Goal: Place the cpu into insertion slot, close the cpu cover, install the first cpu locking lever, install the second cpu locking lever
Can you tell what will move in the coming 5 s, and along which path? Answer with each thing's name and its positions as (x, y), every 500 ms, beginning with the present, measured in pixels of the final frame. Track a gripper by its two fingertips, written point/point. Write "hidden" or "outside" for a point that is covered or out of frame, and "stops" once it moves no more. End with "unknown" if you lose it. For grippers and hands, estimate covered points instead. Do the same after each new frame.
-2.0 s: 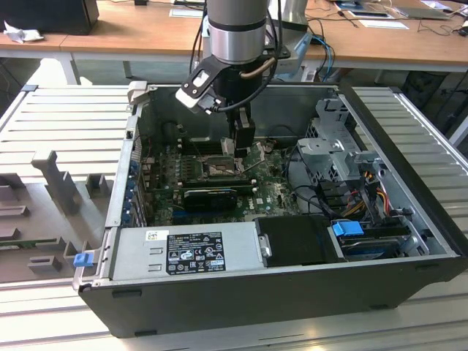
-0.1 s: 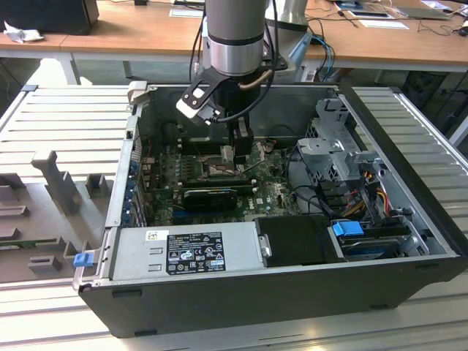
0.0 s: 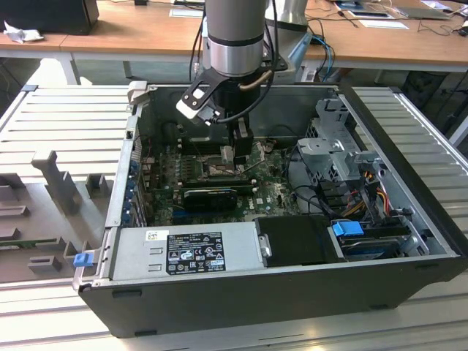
silver CPU chip: (234, 154) (234, 156) (234, 156) (234, 157) (232, 157) (231, 157) (230, 157) (228, 159) (228, 161) (228, 162) (221, 163)
gripper: (239, 164)/(235, 148) (239, 166)/(235, 150) (239, 167)/(235, 151) (239, 168)/(234, 152) (238, 169)/(234, 153) (237, 169)/(233, 154) (235, 168)/(231, 153) (232, 169)/(229, 154) (231, 172)/(228, 157) (231, 172)/(227, 157) (223, 174)/(220, 159)

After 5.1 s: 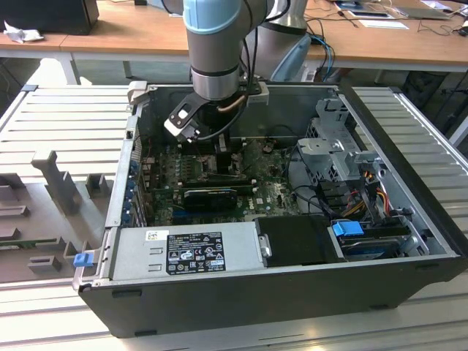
gripper: (223, 174)/(220, 159) (224, 175)/(222, 160) (224, 176)/(222, 161) (224, 176)/(222, 161) (225, 176)/(221, 159) (225, 174)/(221, 157) (223, 166)/(222, 162) (223, 163)/(223, 163) (223, 161)/(223, 161) (224, 159)/(224, 159) (225, 157)/(225, 157)

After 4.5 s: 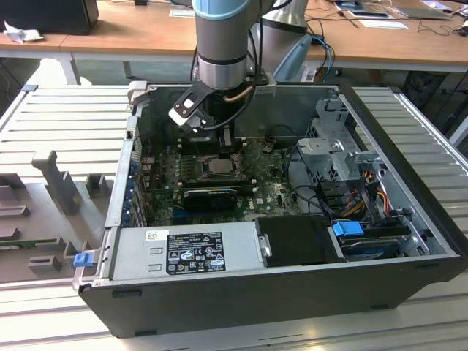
gripper: (224, 159)/(224, 159) (225, 157)/(225, 157) (225, 157)/(225, 157) (225, 156)/(225, 156) (225, 154)/(225, 153) (225, 150)/(225, 150) (227, 147)/(227, 147) (231, 147)/(231, 147) (233, 147)/(233, 147) (234, 145)/(234, 145) (237, 145)/(237, 145)

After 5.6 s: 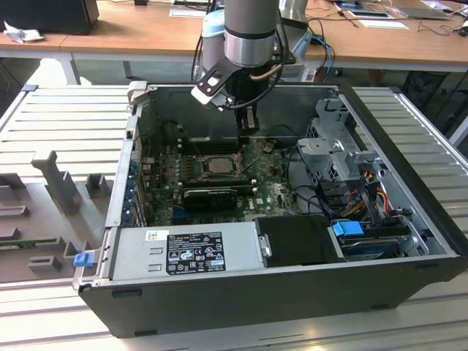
gripper: (243, 145)/(243, 144) (246, 145)/(246, 144) (248, 144)/(248, 144) (250, 144)/(250, 144) (251, 144)/(251, 144) (252, 144)/(252, 144) (254, 144)/(254, 144) (257, 144)/(257, 144) (260, 144)/(260, 144) (263, 144)/(263, 143) (267, 144)/(267, 143)

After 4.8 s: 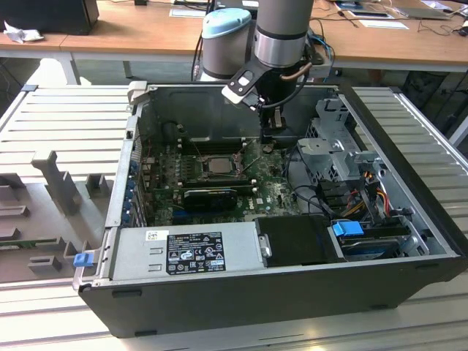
metal CPU socket cover: (251, 156) (251, 156) (251, 156) (251, 156) (251, 156) (251, 156) (249, 155) (246, 154) (242, 153) (236, 153) (231, 154)
gripper: (265, 144)/(265, 143) (269, 143)/(268, 143) (274, 143)/(274, 143) (277, 144)/(277, 144) (274, 147)/(274, 147) (269, 148)/(269, 148) (266, 148)/(266, 148) (262, 148)/(262, 148) (258, 148)/(257, 148) (248, 149)/(248, 148) (241, 149)/(241, 149)

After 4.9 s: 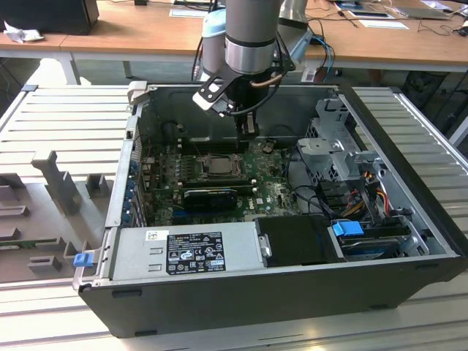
metal CPU socket cover: (231, 154) (228, 157) (225, 161) (222, 165) stops
gripper: (242, 149)/(242, 148) (236, 149)/(236, 149) (233, 149)/(233, 149) (231, 150)/(231, 150) (230, 150)/(230, 150) (228, 155)/(228, 155) (223, 156)/(223, 156) stops

